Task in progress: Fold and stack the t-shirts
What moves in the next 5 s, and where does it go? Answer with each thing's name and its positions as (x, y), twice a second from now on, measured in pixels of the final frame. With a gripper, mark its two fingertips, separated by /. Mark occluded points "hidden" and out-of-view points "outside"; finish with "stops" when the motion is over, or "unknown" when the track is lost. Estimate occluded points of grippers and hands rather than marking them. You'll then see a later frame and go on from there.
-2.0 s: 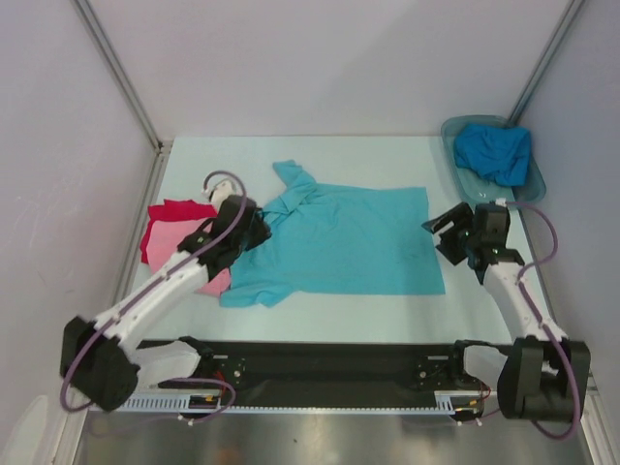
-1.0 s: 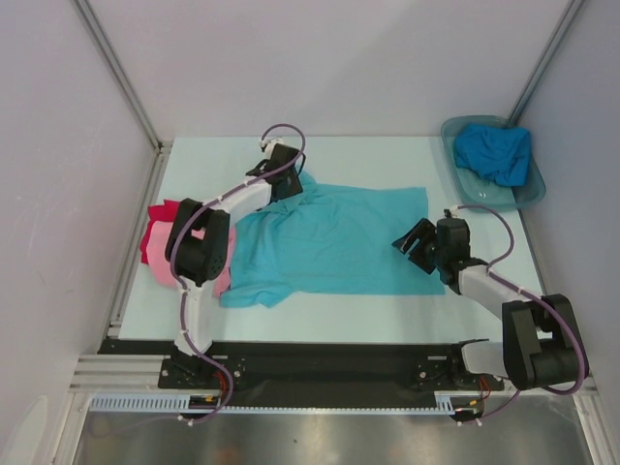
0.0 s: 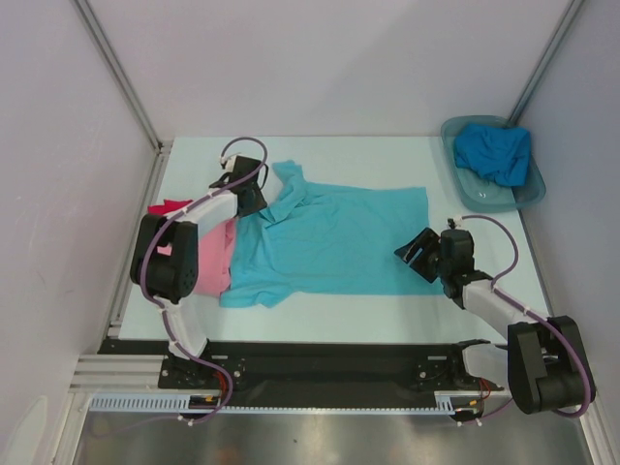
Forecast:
folded pink t-shirt: (190, 256) (190, 256) (190, 256) (190, 256) (190, 256) (187, 256) (182, 256) (174, 255) (170, 255) stops
folded red t-shirt: (185, 233) (185, 233) (185, 233) (185, 233) (185, 233) (184, 233) (180, 234) (173, 235) stops
robot's left gripper: (250, 210)/(259, 206) (242, 226)/(250, 223) (226, 235)/(234, 231) (233, 243)/(240, 240) (228, 242)/(236, 239) (222, 240)/(230, 237) (213, 241)/(221, 238) (201, 241)/(209, 237) (201, 233)/(212, 228) (234, 196)/(245, 192) (297, 218)/(307, 217)
robot's right gripper: (396, 252)/(410, 263) (396, 252)/(409, 263) (404, 248)/(416, 260) (410, 244)/(421, 256) (417, 242)/(427, 254) (415, 245)/(425, 257) (417, 244)/(427, 256) (420, 243)/(429, 255) (415, 246)/(425, 258) (409, 250)/(419, 262) (396, 239)/(407, 250)

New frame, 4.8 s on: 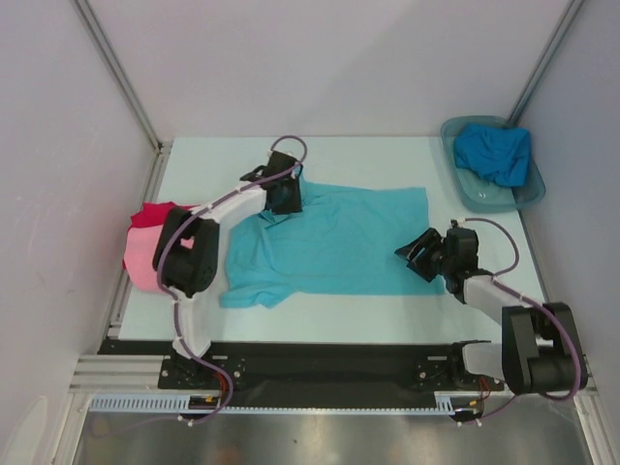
robot's left gripper: (289, 211)/(299, 210) (290, 213)/(300, 212) (271, 168)/(281, 165) (276, 195)/(285, 192) (281, 198)/(287, 196) (278, 192)/(278, 192) (256, 180)/(256, 180) stops
robot's right gripper: (397, 250)/(408, 262) (393, 235)/(404, 246) (387, 253)/(399, 263) (389, 248)/(400, 258) (390, 248)/(402, 258) (384, 253)/(395, 262) (380, 250)/(391, 259) (397, 257)/(411, 270) (415, 274)/(427, 289) (426, 280)/(438, 295) (429, 281)/(429, 281)

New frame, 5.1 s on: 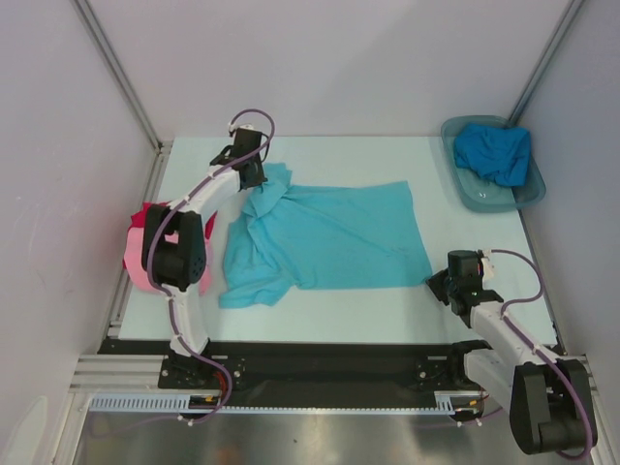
robot's left gripper: (254, 181)/(254, 181) (253, 181)/(253, 181) (252, 183)/(255, 182) (252, 199)/(255, 199) (257, 199)/(259, 199) (261, 209)/(261, 209) (251, 187)/(251, 187) (255, 191)/(263, 190) (260, 191)/(266, 191) (261, 195)/(270, 194) (268, 190)/(268, 190)

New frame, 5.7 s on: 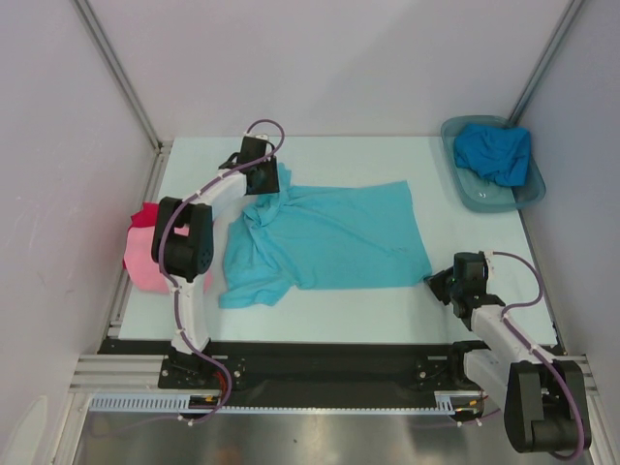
turquoise t-shirt: (323, 236) (323, 236) (323, 236) (323, 236) (323, 236) (319, 235) (313, 234) (315, 235) (338, 244) (344, 247) (344, 247)
robot's left gripper: (264, 191)/(277, 189) (270, 176)/(281, 175) (276, 185)/(287, 185) (272, 192)/(283, 192) (274, 193)/(274, 193) (243, 169)/(243, 169) (224, 179)/(231, 177) (224, 181)/(233, 179) (224, 174)/(233, 170) (232, 177)/(241, 174) (249, 176)/(258, 173)
robot's right gripper: (427, 279)/(427, 279) (425, 279)/(425, 279) (426, 276)/(426, 276) (426, 275)/(426, 275) (427, 276)/(427, 276) (427, 275)/(427, 275) (428, 275)/(428, 275) (434, 277)/(434, 277) (467, 287)/(467, 287) (469, 296)/(470, 299) (461, 245)/(470, 260)

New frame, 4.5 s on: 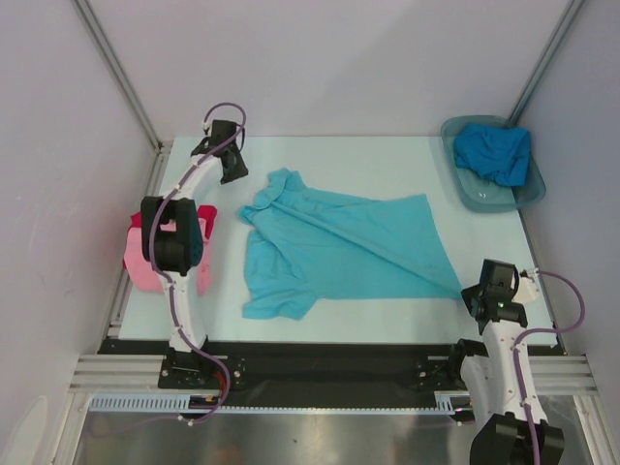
robot's left gripper: (233, 179)/(242, 176) (250, 173)/(259, 170) (291, 192)/(300, 192) (289, 200)/(298, 200) (277, 196)/(286, 197) (280, 191)/(288, 192) (268, 181)/(275, 182) (259, 187)/(259, 187) (226, 180)/(226, 180) (233, 183)/(243, 181) (245, 172)/(256, 169)
robot's right gripper: (469, 295)/(471, 300) (458, 242)/(467, 257) (426, 227)/(436, 239) (422, 203)/(431, 216) (405, 194)/(413, 205) (401, 196)/(409, 206) (396, 197)/(403, 205) (397, 206)/(402, 213) (397, 209)/(402, 215) (396, 210)/(401, 216) (405, 201)/(411, 208)

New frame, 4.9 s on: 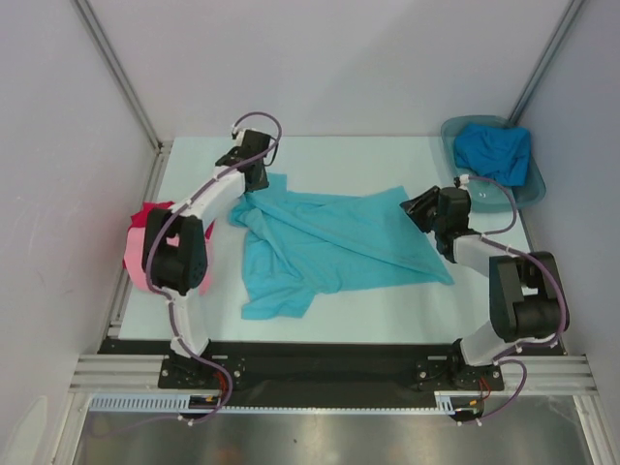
turquoise t-shirt: (334, 242) (334, 242) (334, 242) (334, 242) (334, 242) (334, 242) (332, 243) (330, 245) (328, 246) (324, 249) (323, 251)
robot's left gripper: (246, 186)/(256, 184) (252, 222)/(263, 218) (259, 280)/(269, 276) (247, 303)/(257, 299) (237, 311)/(246, 305) (238, 312)/(246, 307) (245, 311)/(246, 311) (242, 314)/(242, 314) (230, 309)/(230, 309) (227, 323)/(227, 323) (229, 322)/(229, 322)
robot's right gripper: (402, 204)/(408, 211) (410, 218)/(417, 226) (405, 255)/(413, 262) (398, 269)/(407, 276) (398, 279)/(406, 286) (397, 275)/(405, 281) (400, 275)/(407, 281) (404, 273)/(410, 280) (404, 268)/(409, 275) (405, 265)/(410, 272) (405, 259)/(410, 267)

